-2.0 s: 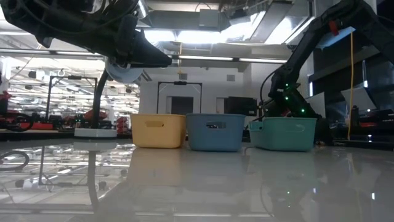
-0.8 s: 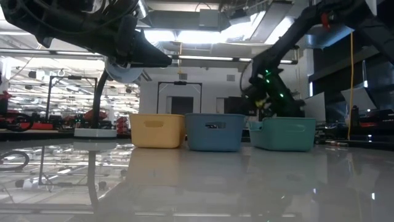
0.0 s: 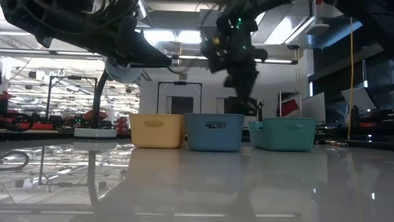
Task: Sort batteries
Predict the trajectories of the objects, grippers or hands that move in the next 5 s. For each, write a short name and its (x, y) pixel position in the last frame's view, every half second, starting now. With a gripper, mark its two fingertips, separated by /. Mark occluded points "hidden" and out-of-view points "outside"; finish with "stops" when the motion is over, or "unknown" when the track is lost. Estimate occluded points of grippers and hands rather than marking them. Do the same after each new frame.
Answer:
black battery: (249, 105) (206, 102) hidden hidden hidden hidden hidden hidden hidden hidden hidden
robot's right gripper: (247, 102)/(246, 103) (202, 93)/(200, 94) (204, 94)/(201, 97) (244, 90)/(241, 96) (280, 105)/(285, 107) (310, 129)/(316, 126) (301, 132)/(309, 129) (316, 135)/(316, 133) (324, 138)/(321, 133) (320, 146)/(315, 141) (318, 146)/(311, 142)

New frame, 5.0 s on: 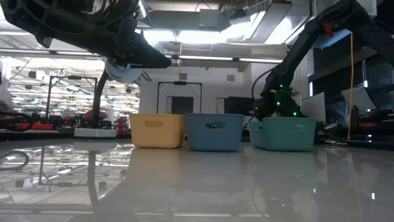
copper and black battery: (321, 142) (321, 142) (321, 142) (321, 142) (321, 142) (320, 142) (319, 142) hidden (253, 97) (223, 89) (220, 108)
robot's right gripper: (318, 146)/(311, 142) (314, 146)/(309, 144) (309, 146)/(308, 146) (318, 141)/(314, 140) (330, 142)/(319, 140) (327, 147)/(320, 147) (320, 148)/(317, 148) (296, 131)/(295, 131) (251, 89)/(249, 89) (220, 81)/(217, 82) (217, 98)/(213, 100)

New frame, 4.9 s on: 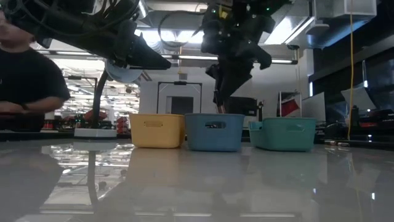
robot's left gripper: (167, 67)/(170, 65) (167, 69)/(169, 67) (167, 69)/(170, 68) (166, 70)/(170, 68) (166, 71)/(170, 69) (160, 89)/(164, 89) (161, 87)/(165, 88) stops
robot's right gripper: (219, 100)/(216, 101) (244, 100)/(235, 103) (258, 84)/(253, 86) (286, 107)/(292, 105) (298, 123)/(309, 119) (308, 142)/(319, 137) (317, 147)/(326, 142) (312, 134)/(314, 131) (321, 132)/(312, 129) (342, 135)/(327, 134) (341, 142)/(325, 142)

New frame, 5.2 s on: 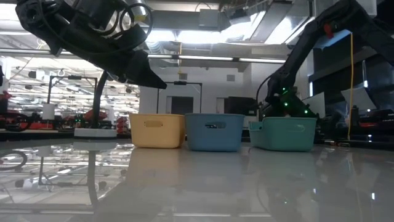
copper and black battery: (329, 142) (329, 142) (328, 142) (324, 142) (319, 142) (308, 136) (271, 103) (225, 93) hidden hidden hidden
robot's left gripper: (162, 86)/(166, 87) (161, 87)/(165, 88) (161, 87)/(165, 87) (162, 86)/(165, 87) (162, 86)/(165, 87) (162, 86)/(165, 87) (162, 86)/(166, 87) (164, 81)/(168, 81) stops
robot's right gripper: (343, 143)/(327, 144) (338, 147)/(328, 144) (337, 148)/(328, 145) (324, 146)/(321, 145) (314, 147)/(314, 146) (314, 142)/(314, 142) (277, 104)/(278, 105) (221, 87)/(220, 88) (220, 117)/(218, 116) (238, 107)/(231, 105) (288, 95)/(289, 96)

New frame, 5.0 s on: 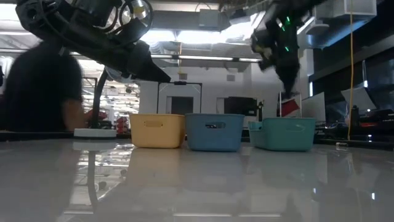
small metallic battery: (342, 144) (342, 144) (342, 144) (342, 144) (342, 144) (342, 144) (342, 144) (342, 144) (334, 140) (324, 135) (299, 116)
robot's right gripper: (288, 95)/(289, 96) (334, 133)/(338, 129) (338, 137)/(334, 133) (331, 133)/(319, 125) (350, 140)/(331, 134) (351, 144)/(334, 138) (358, 149)/(337, 145) (357, 150)/(335, 145) (354, 150)/(342, 147) (334, 143)/(333, 143) (308, 116)/(307, 116)

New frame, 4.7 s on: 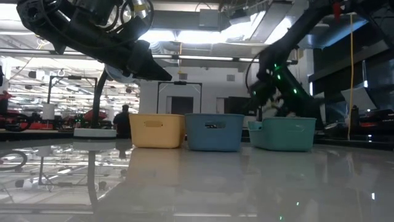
small metallic battery: (319, 133) (286, 106) hidden hidden hidden hidden hidden hidden hidden hidden hidden
robot's left gripper: (167, 78)/(171, 78) (167, 78)/(171, 78) (167, 78)/(171, 77) (168, 80)/(171, 79) (164, 88)/(165, 85) (164, 85)/(164, 83) stops
robot's right gripper: (325, 130)/(324, 130) (290, 105)/(290, 106) (280, 100)/(278, 101) (289, 103)/(286, 104) (335, 95)/(325, 93) outside/(384, 122) outside outside outside (380, 141)/(377, 139) (387, 126)/(391, 120)

